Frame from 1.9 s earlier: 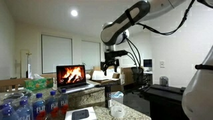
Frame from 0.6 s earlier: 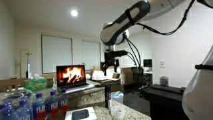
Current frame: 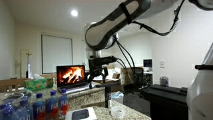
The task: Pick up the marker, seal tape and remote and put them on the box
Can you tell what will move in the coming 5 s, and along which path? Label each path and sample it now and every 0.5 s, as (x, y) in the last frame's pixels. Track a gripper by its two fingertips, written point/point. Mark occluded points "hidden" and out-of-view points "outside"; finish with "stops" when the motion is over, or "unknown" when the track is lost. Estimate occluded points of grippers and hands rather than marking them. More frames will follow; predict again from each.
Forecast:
black spirit level: (98, 86) (98, 86) (98, 86) (98, 86) (98, 86) (98, 86) (98, 86) (98, 88) (99, 103) stops
gripper: (104, 83)/(91, 88) (116, 96)/(103, 101) (119, 89)/(108, 93) (116, 95)/(106, 100) (115, 96)/(105, 102) (116, 97)/(106, 102) (116, 98)/(106, 104) (120, 105)/(110, 111) (121, 113)/outside (117, 116)/outside (114, 116)/(111, 119)

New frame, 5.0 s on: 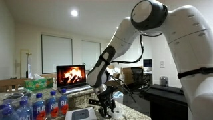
clear tape roll: (116, 113) (111, 104) (107, 95) (101, 92) (92, 97) (83, 103) (77, 106) (75, 106) (75, 105) (75, 107) (77, 109)
gripper: (114, 116)/(111, 119) (109, 116)/(107, 118) (102, 108)/(100, 109) (99, 88)/(97, 89) (92, 90)/(91, 91) (83, 105)/(83, 106) (76, 113)/(77, 115) (76, 112)/(76, 114) (75, 110)/(76, 112) (75, 113)/(75, 115) (77, 114)/(78, 117)

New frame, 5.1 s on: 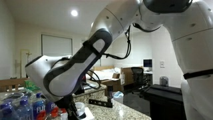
clear tape roll: (77, 109) (79, 111) (74, 113) (72, 114) (72, 114) (72, 114) (72, 114) stops
gripper: (77, 115)/(78, 117) (79, 116)/(80, 119) (76, 118)/outside (73, 119)/outside (72, 119)/outside (72, 119)/outside (72, 119)/outside (74, 118)/outside (75, 118)/outside (74, 117)/outside (73, 110)/outside

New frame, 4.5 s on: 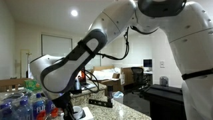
gripper: (74, 117)/outside (73, 109)/outside (85, 100)/(82, 110) (90, 97)/(87, 106) (86, 81)/(79, 89) (109, 62)/(100, 64) (117, 71)/(108, 72) (115, 77)/(105, 78) (113, 78)/(103, 78) (112, 80)/(103, 81) (113, 83)/(103, 83)

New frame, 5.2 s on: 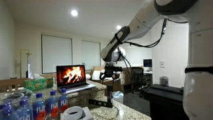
black spray can: (110, 96) (110, 96) (110, 96) (110, 96) (110, 96) (110, 96) (110, 95) (110, 84) (103, 77) (92, 75) (63, 87)
gripper: (112, 84)/(103, 84) (112, 85)/(103, 84) (114, 85)/(104, 84) (116, 85)/(106, 85) (116, 87)/(106, 87) (114, 88)/(108, 88) (113, 88)/(107, 88) (114, 76)/(109, 77) (109, 65)/(104, 66) (95, 66)/(91, 67) (68, 74)/(64, 76)

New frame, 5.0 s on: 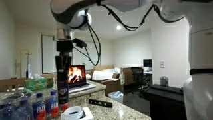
black spray can: (63, 87) (52, 91) (61, 91) (65, 93) (68, 95) (69, 96) (70, 96) (72, 97) (74, 98) stops
gripper: (68, 74)/(64, 76) (55, 78)/(47, 80) (66, 78)/(58, 80) (72, 83)/(64, 85) (74, 84)/(66, 86) (74, 84)/(65, 86) (75, 84)/(66, 85) (77, 84)/(68, 86) (79, 85)/(70, 87) stops

